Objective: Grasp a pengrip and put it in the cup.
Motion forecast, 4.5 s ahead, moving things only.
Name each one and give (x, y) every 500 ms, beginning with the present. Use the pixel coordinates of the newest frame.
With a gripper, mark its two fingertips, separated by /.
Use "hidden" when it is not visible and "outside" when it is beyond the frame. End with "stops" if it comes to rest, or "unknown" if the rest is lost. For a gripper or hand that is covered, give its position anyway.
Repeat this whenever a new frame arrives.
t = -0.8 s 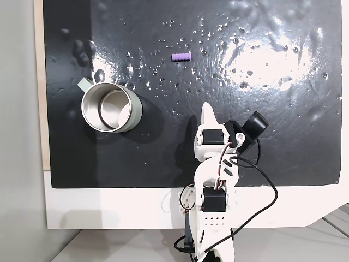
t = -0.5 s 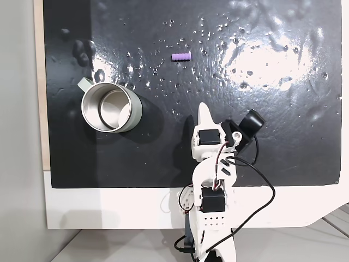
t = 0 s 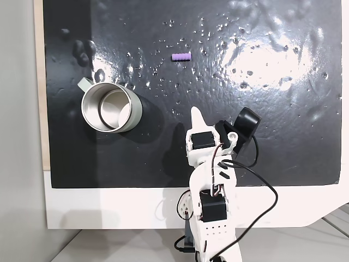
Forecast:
gripper: (198, 109)/(198, 109) (177, 97)/(177, 80) (173, 83)/(176, 63) (180, 70)/(181, 51) (181, 71)/(182, 55) (184, 72)/(184, 58) (184, 69)/(184, 68) (184, 53)/(184, 53) (171, 60)/(171, 59) (123, 94)/(122, 93)

